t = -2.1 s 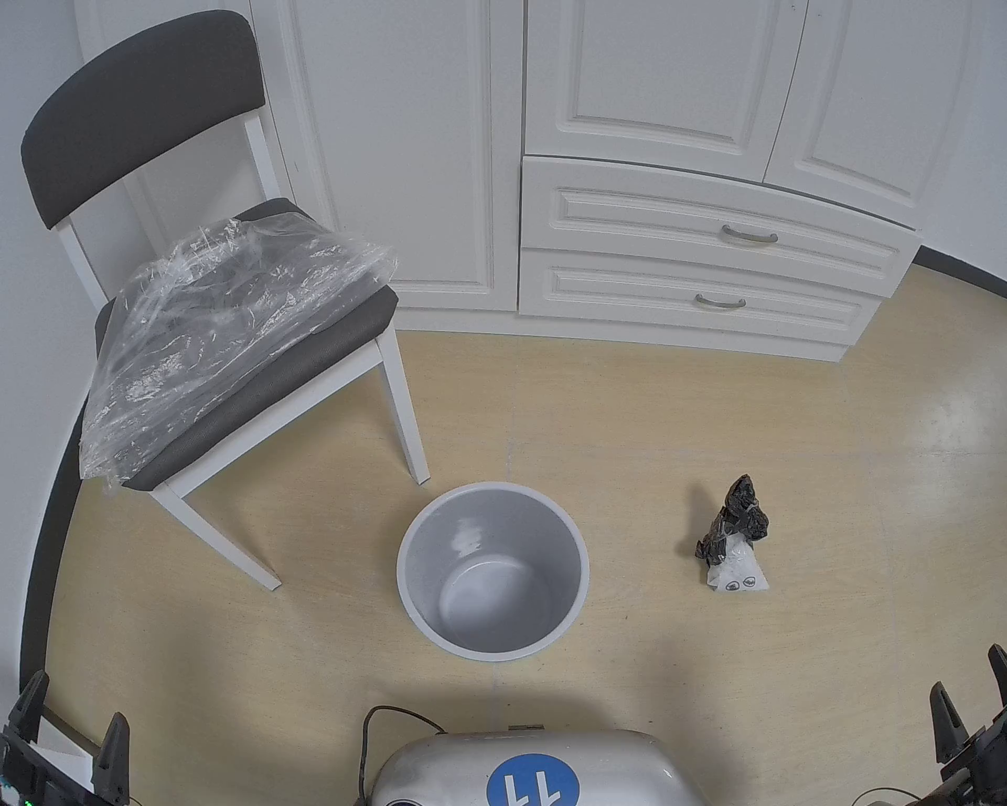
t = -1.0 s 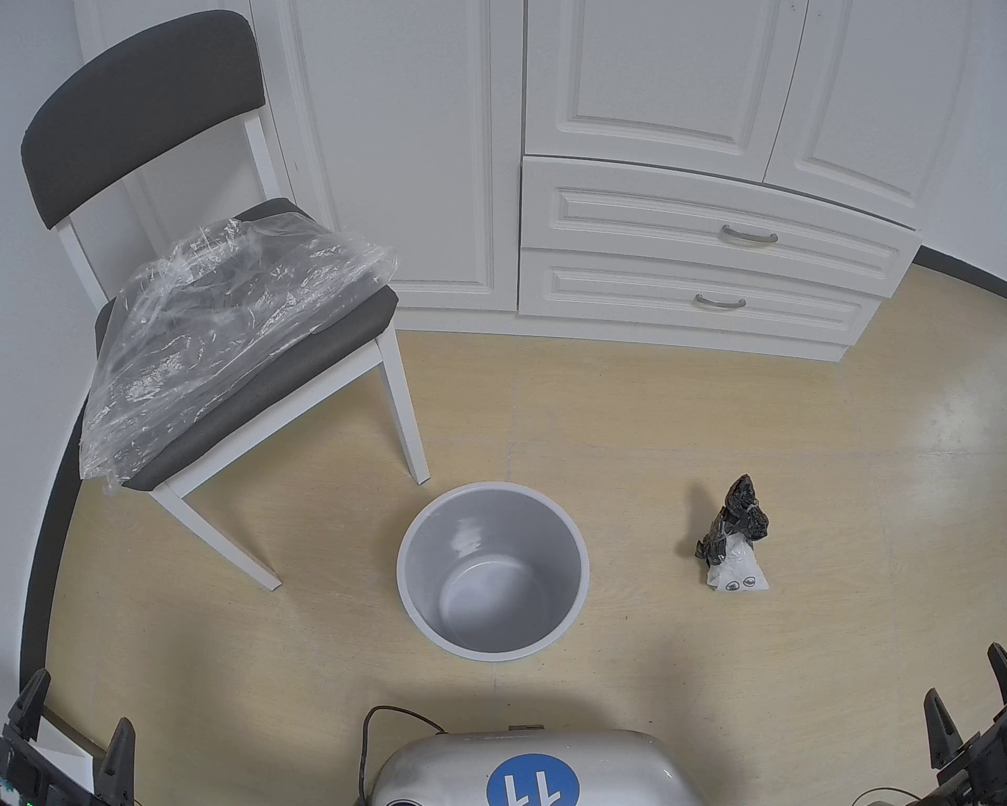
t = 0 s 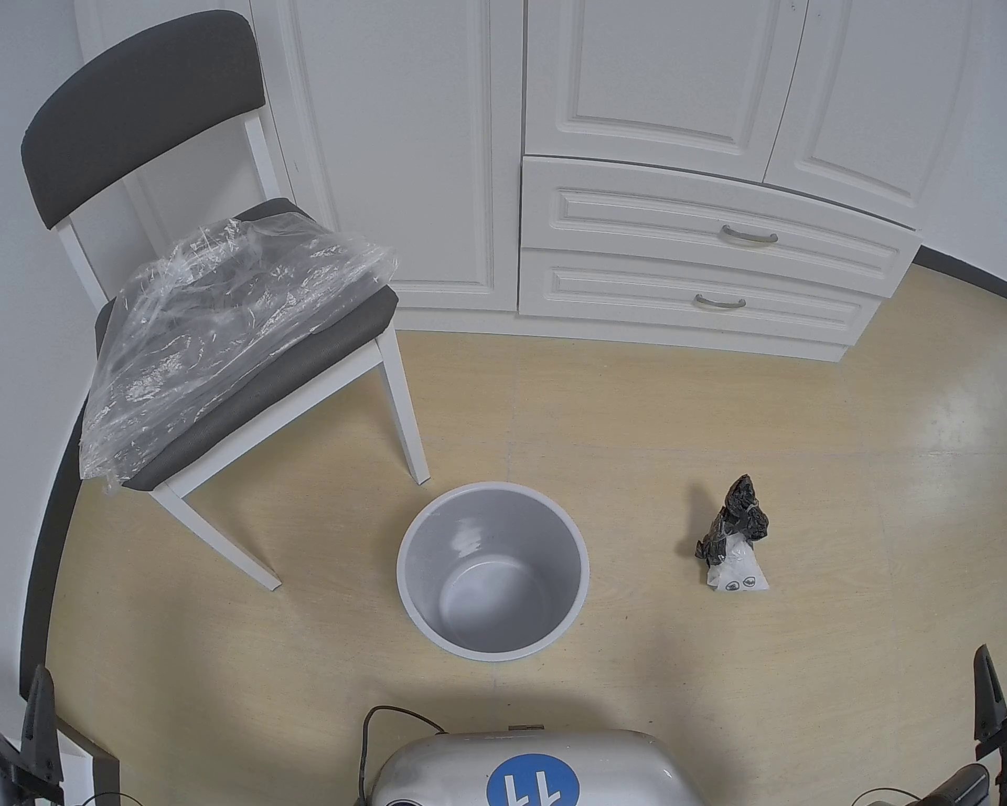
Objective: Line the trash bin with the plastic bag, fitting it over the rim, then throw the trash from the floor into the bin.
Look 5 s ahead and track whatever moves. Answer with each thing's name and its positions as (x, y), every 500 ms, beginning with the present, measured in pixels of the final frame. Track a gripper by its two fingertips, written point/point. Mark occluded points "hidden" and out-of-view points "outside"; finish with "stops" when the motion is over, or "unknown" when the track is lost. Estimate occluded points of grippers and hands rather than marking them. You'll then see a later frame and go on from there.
robot's left gripper: outside/(42, 667) outside/(47, 657) outside/(71, 575) (14, 530)/(87, 549) (23, 494)/(87, 507) (42, 462)/(98, 482) (45, 459)/(97, 470) (33, 428)/(81, 419) (32, 429)/(79, 418) (43, 449)/(90, 441) (57, 445)/(104, 440)
robot's right gripper: (983, 647)/outside (958, 640)/outside (944, 450)/(988, 421) (909, 394)/(953, 390) (892, 373)/(935, 389) (874, 352)/(923, 384) (850, 351)/(903, 384) (848, 353)/(902, 386) (842, 351)/(897, 383) stops

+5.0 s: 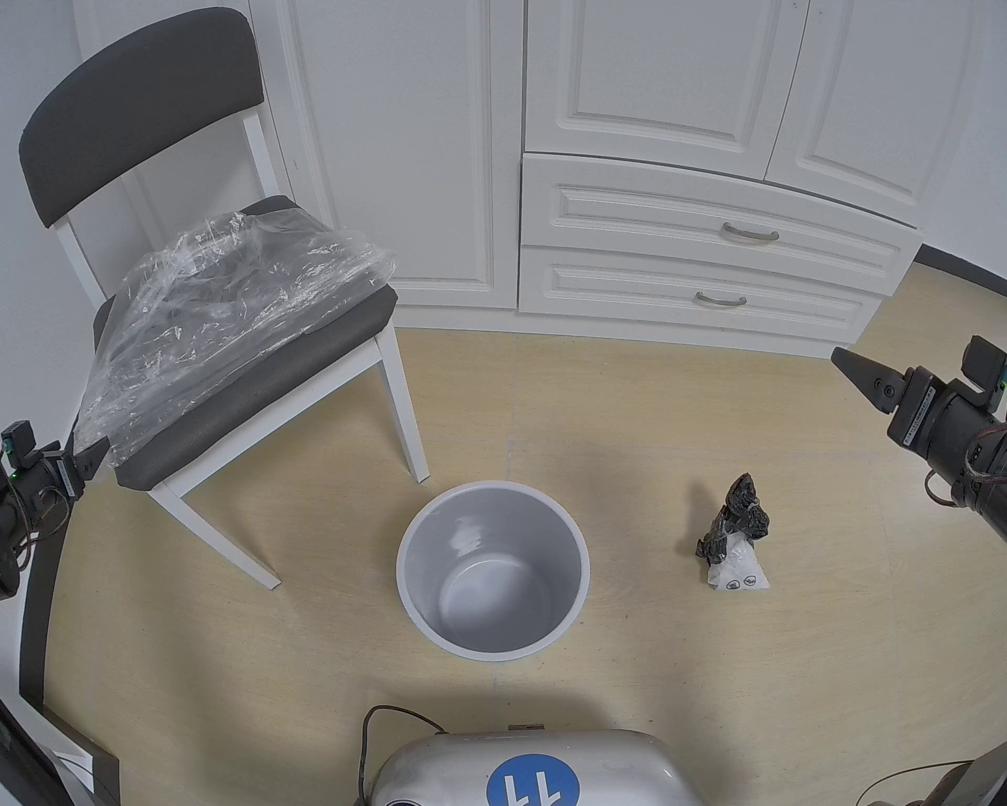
clear plastic bag: (220, 318) (220, 318) (220, 318) (221, 321) (221, 325) (223, 326) (228, 317) (237, 370) (249, 466) (244, 542) (223, 548)
robot's left gripper: (57, 445)/(104, 440) (60, 419)/(106, 409) (59, 413)/(105, 403) (83, 412)/(86, 411) (89, 401)/(91, 400) (77, 393)/(80, 391) (92, 320)/(94, 319) (95, 320)/(97, 319) (58, 335)/(58, 336) (55, 336)/(55, 337) (44, 333)/(43, 334)
robot's right gripper: (838, 354)/(893, 385) (837, 353)/(892, 384) (837, 353)/(892, 384) (839, 352)/(894, 383) (869, 329)/(919, 361) (878, 326)/(927, 356) (814, 364)/(878, 384) (741, 406)/(821, 409) (658, 499)/(747, 483) (594, 666)/(681, 606) (554, 721)/(639, 662)

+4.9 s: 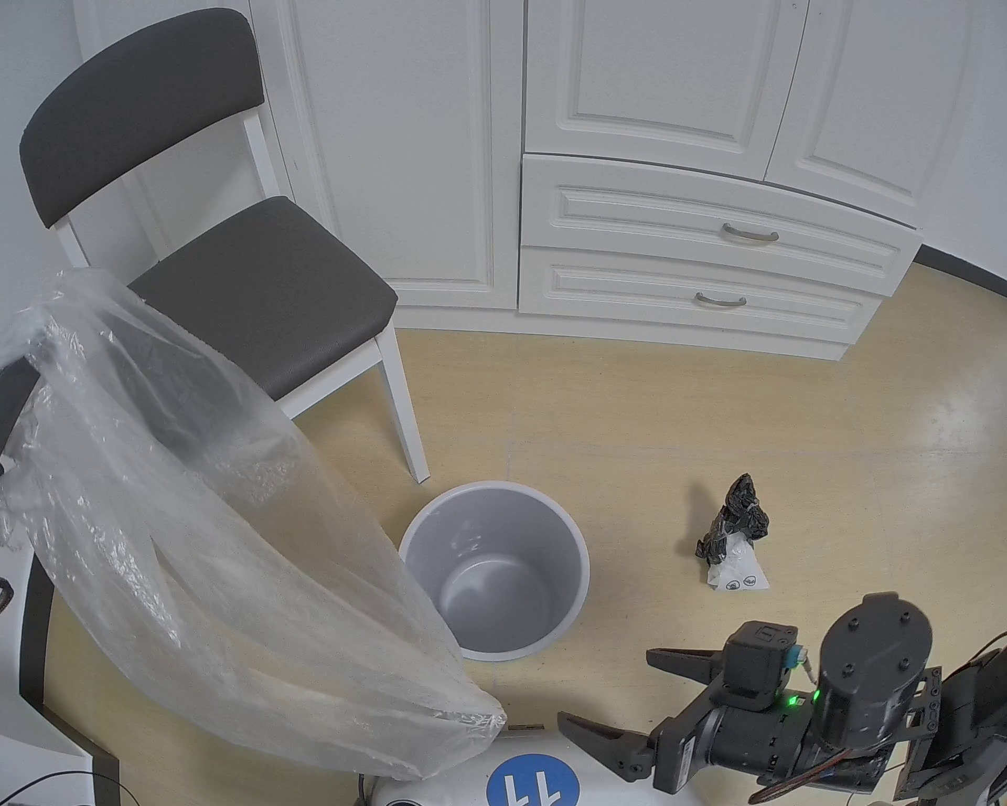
clear plastic bag: (225, 554) (217, 524) (219, 520) (219, 516) (214, 514) (206, 510) (197, 505) (191, 504) stops
robot's left gripper: (46, 333)/(46, 335) (37, 332)/(35, 334) (32, 332)/(30, 334) (25, 322)/(24, 324) (15, 310)/(12, 312) outside outside outside outside outside outside
robot's right gripper: (564, 717)/(649, 656) (498, 721)/(585, 667) (463, 693)/(551, 653) (446, 642)/(539, 615) (435, 624)/(526, 603) (435, 627)/(526, 606) (435, 621)/(526, 600) (435, 623)/(526, 601) (431, 626)/(521, 605) (424, 611)/(515, 596) (456, 602)/(490, 596)

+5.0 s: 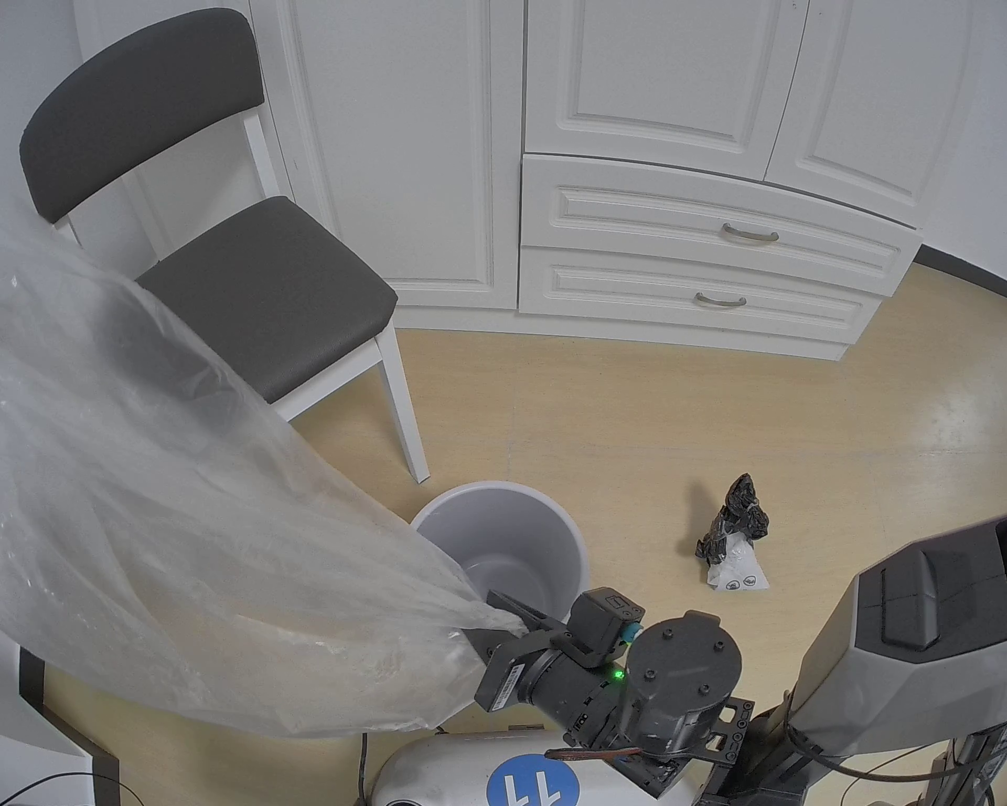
clear plastic bag: (186, 507) (271, 548) (381, 563) (471, 581) (481, 620) (492, 663) (499, 649) (511, 605) (518, 598) (522, 603) (518, 581)
robot's left gripper: outside (69, 393)/(68, 396) (192, 520)/(194, 524) (257, 593)/(262, 598) (285, 566)/(289, 571) (368, 611)/(372, 617) (446, 596)/(451, 600) (488, 584)/(492, 587) (485, 572)/(488, 572) (486, 577)/(490, 577) (445, 522)/(448, 521)
robot's right gripper: (456, 602)/(490, 596) (522, 534)/(527, 533) (602, 455)/(607, 455) (674, 426)/(678, 426) (672, 510)/(677, 507) (608, 599)/(613, 595) (574, 586)/(579, 582) (574, 531)/(579, 530) (575, 520)/(580, 520) (576, 523)/(580, 523) (581, 486)/(585, 487)

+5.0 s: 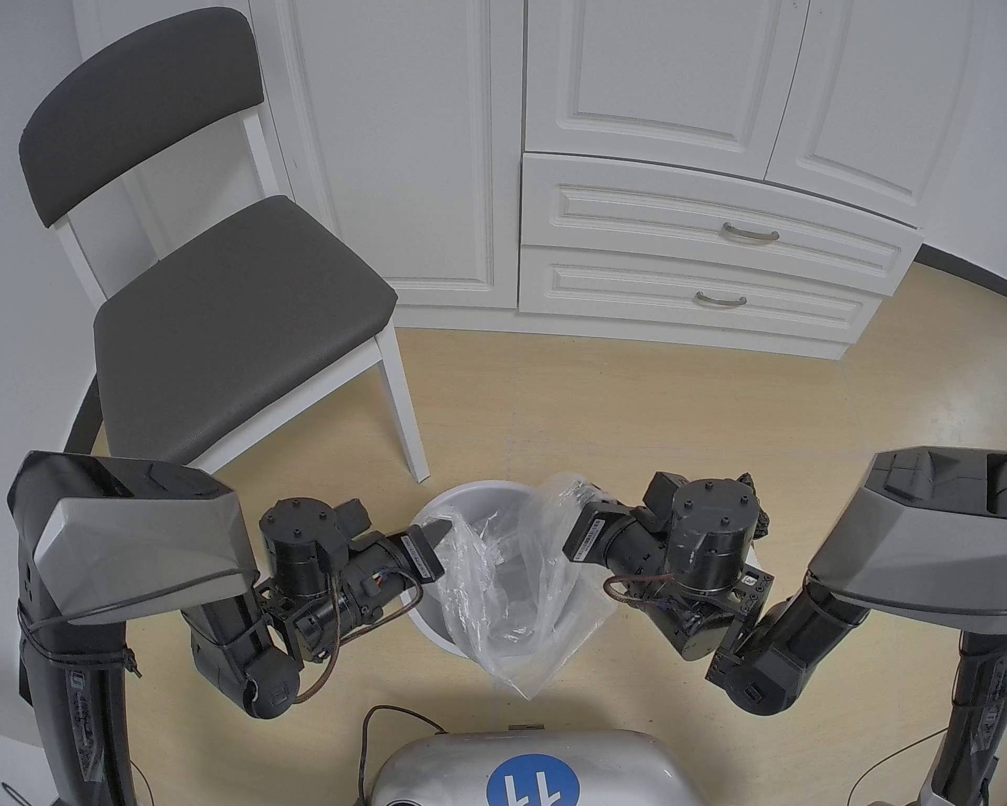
clear plastic bag: (518, 581) (506, 556) (498, 589) (494, 599) (491, 609) (494, 621) (499, 629) (504, 635) (511, 636) (510, 624) (509, 624)
robot's left gripper: (445, 522)/(448, 521) (395, 485)/(398, 484) (417, 521)/(420, 520) (414, 534)/(417, 534) (382, 539)/(386, 539) (371, 574)/(375, 575) (355, 603)/(359, 604) (346, 617)/(350, 619) (376, 606)/(380, 606) (379, 594)/(383, 594) (369, 586)/(373, 586)
robot's right gripper: (581, 486)/(585, 487) (612, 469)/(616, 470) (561, 517)/(565, 518) (551, 528)/(554, 529) (597, 545)/(600, 545) (643, 584)/(646, 583) (671, 600)/(675, 598) (683, 619)/(687, 617) (656, 603)/(659, 601) (655, 594)/(658, 592) (646, 604)/(673, 593)

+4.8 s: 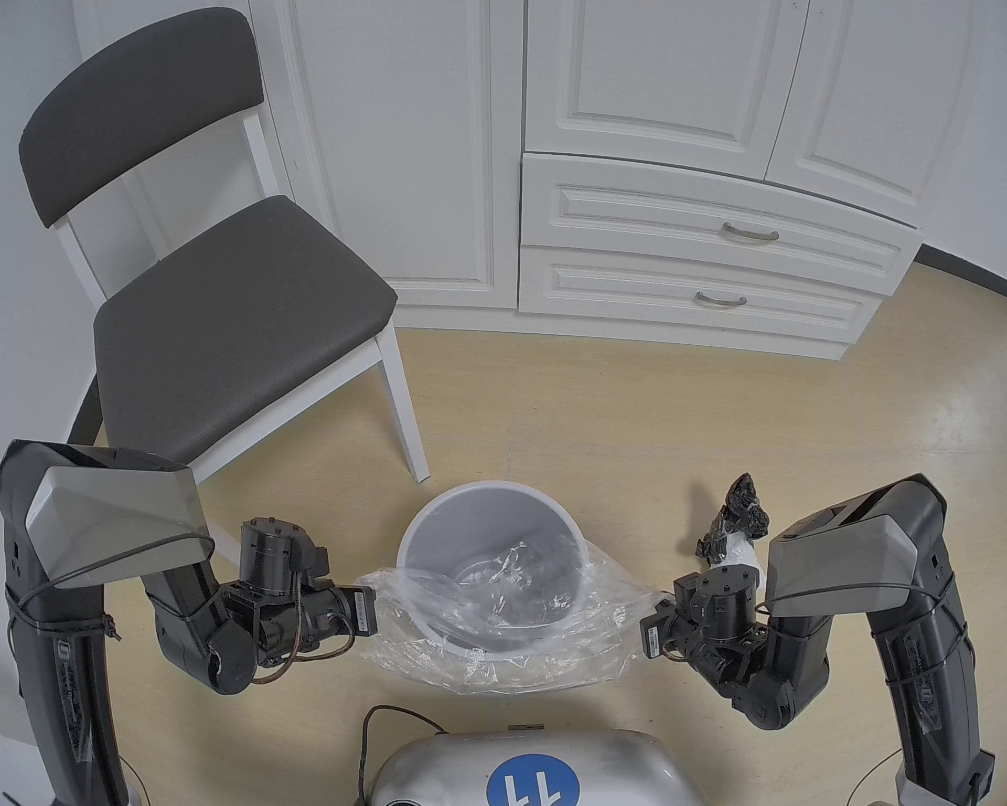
clear plastic bag: (507, 622) (513, 627) (515, 625) (515, 625) (513, 624) (511, 623) (511, 623) (504, 607) (483, 545) stops
robot's left gripper: (370, 593)/(373, 593) (371, 582)/(374, 582) (372, 581)/(375, 581) (371, 580)/(375, 580) (343, 581)/(408, 586) (341, 578)/(408, 584) (339, 578)/(406, 585) (336, 573)/(403, 579) (334, 554)/(403, 561) (334, 541)/(406, 549) (335, 541)/(406, 550)
robot's right gripper: (657, 597)/(660, 596) (621, 617)/(685, 584) (685, 614)/(720, 581) (679, 584)/(730, 558) (551, 588)/(622, 539) (495, 679)/(547, 600) (493, 660)/(525, 615) (502, 561)/(505, 558) (497, 421)/(501, 419) (512, 438)/(516, 437) (500, 417)/(553, 401)

